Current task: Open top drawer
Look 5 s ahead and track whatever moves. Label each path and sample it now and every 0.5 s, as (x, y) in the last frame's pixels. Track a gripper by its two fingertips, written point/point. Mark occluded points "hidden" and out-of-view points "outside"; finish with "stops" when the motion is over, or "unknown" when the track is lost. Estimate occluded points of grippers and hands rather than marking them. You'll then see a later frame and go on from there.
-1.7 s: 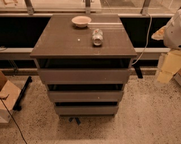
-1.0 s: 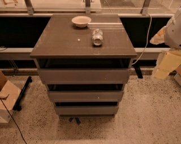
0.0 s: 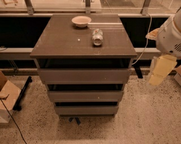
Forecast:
robot gripper with yellow fingers: (151, 86)/(147, 37) (138, 88)/(137, 43) (126, 89)/(128, 50) (123, 86)/(126, 51) (119, 86)/(125, 52) (114, 86)/(122, 55) (109, 86)/(118, 59) (107, 85)/(117, 59) (104, 85)/(114, 61) (102, 85)/(111, 61) (100, 81)/(106, 67)

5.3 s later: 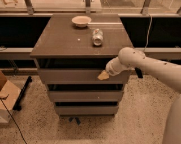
gray top drawer: (84, 71) (84, 72) (84, 73) (84, 74) (84, 76) (84, 77) (84, 80) (83, 82) (83, 83) (83, 83) (83, 84)
robot gripper with yellow fingers: (99, 78)/(102, 71) (100, 77)/(103, 72) (100, 78)/(103, 72) (101, 80)/(104, 73) (104, 83)/(107, 76) (102, 96)/(109, 78) (103, 100)/(111, 81) (106, 96)/(111, 86) (107, 97)/(110, 89) (107, 97)/(110, 88) (107, 101)/(112, 90)

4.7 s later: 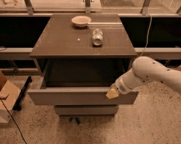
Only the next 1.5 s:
gray top drawer: (83, 83) (83, 85) (83, 87) (83, 89)
robot gripper with yellow fingers: (107, 96)/(110, 88) (107, 104)/(113, 91) (107, 111)/(115, 94) (107, 116)/(117, 95)

